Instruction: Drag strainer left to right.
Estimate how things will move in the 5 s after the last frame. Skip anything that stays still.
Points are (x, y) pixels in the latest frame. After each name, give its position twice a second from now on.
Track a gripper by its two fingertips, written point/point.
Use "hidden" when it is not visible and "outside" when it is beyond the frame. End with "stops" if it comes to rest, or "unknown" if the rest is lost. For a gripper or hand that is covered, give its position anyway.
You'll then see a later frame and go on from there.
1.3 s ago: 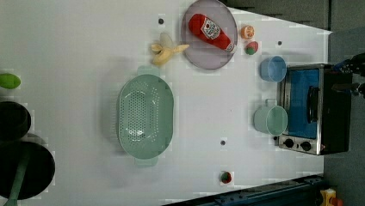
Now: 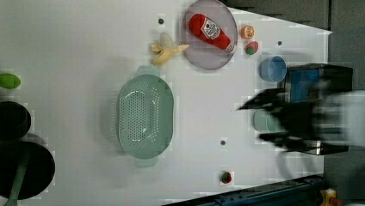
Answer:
green strainer: (144, 117) (144, 117) (144, 117) (149, 116) (158, 114) (173, 113) (198, 111) (218, 111) (229, 112) (240, 114) (244, 115)
black robot gripper: (237, 109)/(258, 137) (183, 108)/(195, 137) (156, 105)/(162, 133) (156, 103)/(160, 130) (163, 102)/(166, 128) (179, 100)/(181, 125) (206, 97)/(206, 122) (224, 98)/(225, 122) (234, 99)/(235, 122) (242, 102)/(244, 124) (248, 100)/(251, 122)

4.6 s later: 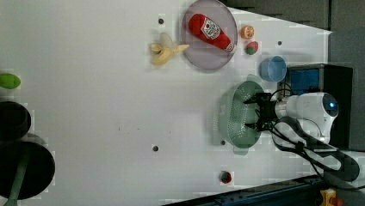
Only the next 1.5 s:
black robot gripper: (243, 102)/(245, 125) (250, 99)/(254, 122) (299, 93)/(305, 118) (334, 89)/(342, 116)

